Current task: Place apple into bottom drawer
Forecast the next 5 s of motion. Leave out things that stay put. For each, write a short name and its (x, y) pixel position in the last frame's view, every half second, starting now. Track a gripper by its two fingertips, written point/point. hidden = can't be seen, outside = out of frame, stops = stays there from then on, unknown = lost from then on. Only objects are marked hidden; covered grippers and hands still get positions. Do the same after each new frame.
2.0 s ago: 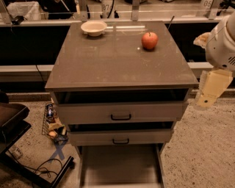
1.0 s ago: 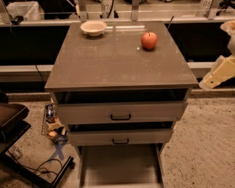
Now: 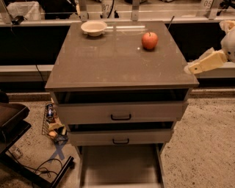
red apple: (150, 41) (150, 41) (150, 41) (150, 41) (150, 41) (149, 41) (146, 40) (149, 37) (153, 33) (170, 34) (184, 50)
robot gripper: (187, 70)/(221, 24) (168, 58)/(202, 24) (153, 48)/(186, 23) (146, 45)/(176, 24) (140, 43)/(167, 27) (137, 43)/(151, 33) (137, 43)/(142, 36) (140, 40)/(145, 33) (143, 37)/(148, 30) (158, 38)/(164, 30) (171, 55)/(178, 44)

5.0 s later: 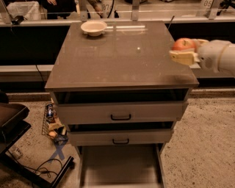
red apple: (184, 50) (208, 89) (218, 116) (215, 116) (200, 126) (185, 139) (177, 147) (176, 148) (170, 152) (156, 161) (143, 166)
robot gripper: (171, 55)/(178, 44) (195, 92)/(203, 82) (207, 118)/(214, 109) (204, 119)/(211, 109) (190, 129)/(197, 119) (176, 142)/(184, 132) (169, 153)/(177, 140) (168, 155)/(175, 140) (163, 159)/(168, 144) (150, 168)/(155, 153) (137, 173)/(141, 158)

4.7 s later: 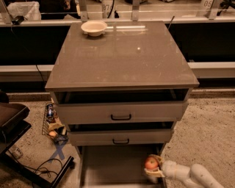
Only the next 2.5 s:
red apple: (152, 164) (138, 167) (124, 170) (121, 170) (121, 170) (121, 172)
robot gripper: (145, 171)/(150, 156) (133, 174)/(137, 159) (120, 178)/(123, 162) (117, 178)/(120, 162) (117, 178)/(120, 162) (118, 185)/(122, 158)

